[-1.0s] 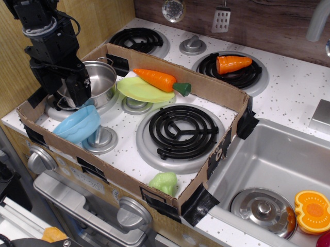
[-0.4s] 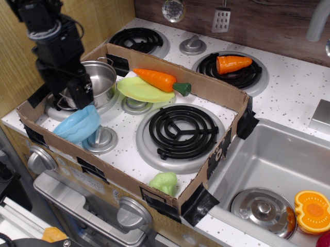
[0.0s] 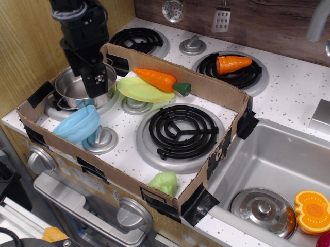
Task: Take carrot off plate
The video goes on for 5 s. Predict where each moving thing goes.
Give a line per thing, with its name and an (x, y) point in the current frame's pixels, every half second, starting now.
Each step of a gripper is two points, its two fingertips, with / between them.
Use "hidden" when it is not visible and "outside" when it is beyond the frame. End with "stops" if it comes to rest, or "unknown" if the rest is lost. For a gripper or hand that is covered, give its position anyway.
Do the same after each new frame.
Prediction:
orange toy carrot with green stem: (162, 82) (162, 82) (162, 82) (162, 82) (162, 82) (161, 81) (156, 79) (149, 80) (141, 80) (139, 60) (142, 60)
black robot gripper: (97, 94)/(80, 75) (112, 85)/(112, 63) (140, 81)/(146, 58) (155, 91)/(166, 70) (156, 94)/(173, 73) (157, 97)/(180, 80) (156, 98)/(176, 86) (160, 98)/(173, 90) (159, 100)/(168, 94) (158, 85)/(167, 79) (167, 87)/(175, 81)

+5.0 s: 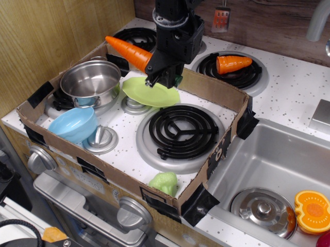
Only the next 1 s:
orange toy carrot with green stem: (142, 60) (137, 80) (163, 109)
black robot gripper: (167, 87)/(175, 81) (170, 99)/(175, 91) (203, 117)/(197, 109)

